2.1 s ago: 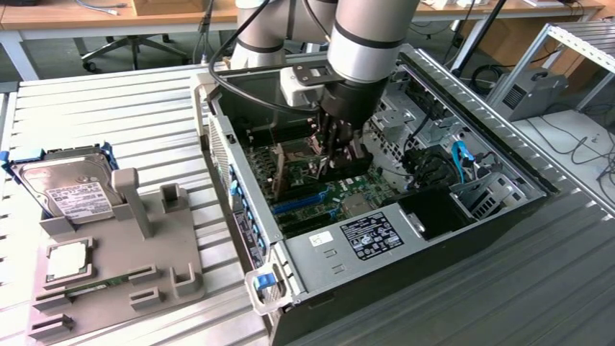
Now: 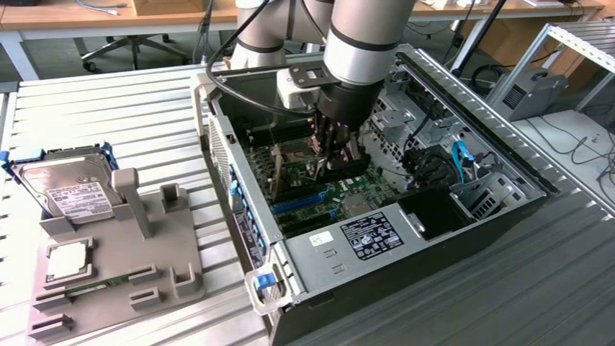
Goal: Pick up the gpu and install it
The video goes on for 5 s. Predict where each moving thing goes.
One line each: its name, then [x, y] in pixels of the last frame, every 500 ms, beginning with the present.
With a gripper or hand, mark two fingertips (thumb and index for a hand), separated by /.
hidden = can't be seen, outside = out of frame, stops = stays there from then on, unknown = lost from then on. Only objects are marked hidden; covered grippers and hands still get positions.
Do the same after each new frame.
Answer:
black graphics card with metal bracket: [318, 173] [318, 173] [317, 173] [315, 174] [314, 174] [312, 175] [312, 176] [309, 178] [305, 180] [300, 184] [298, 187]
gripper: [324, 164]/[327, 171] [323, 164]/[327, 172] [322, 164]/[326, 172] [321, 165]/[325, 173] [320, 166]/[324, 174] [318, 168]/[322, 176] [317, 169]/[321, 177] [315, 170]/[319, 178] [313, 174]/[317, 182] [304, 178]/[308, 186] [303, 180]/[307, 188]

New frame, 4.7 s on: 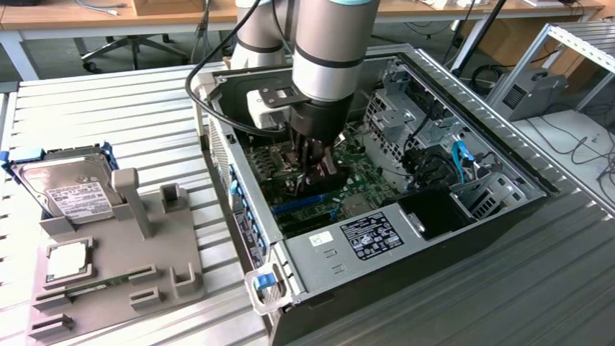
human hand: outside outside outside [608, 284]/[613, 270] [608, 285]/[613, 272] [609, 286]/[613, 274] [609, 288]/[613, 277] [609, 290]/[613, 279] [611, 295]/[613, 285] [613, 300]/[614, 291] outside

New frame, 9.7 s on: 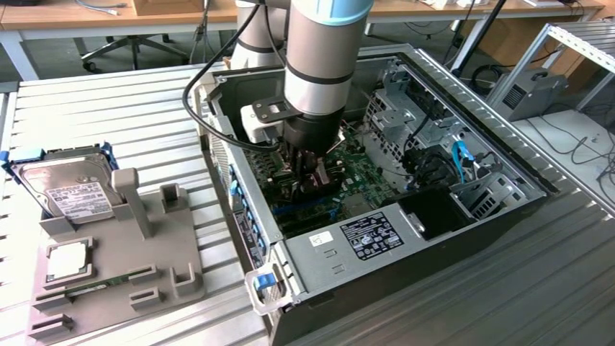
gripper: [299, 188]/[303, 196] [299, 188]/[303, 196] [299, 187]/[303, 195] [298, 187]/[302, 194] [298, 186]/[302, 194] [296, 183]/[300, 191] [295, 181]/[299, 189] [296, 185]/[300, 192] [296, 187]/[300, 195] [296, 174]/[303, 189] [298, 169]/[306, 183]

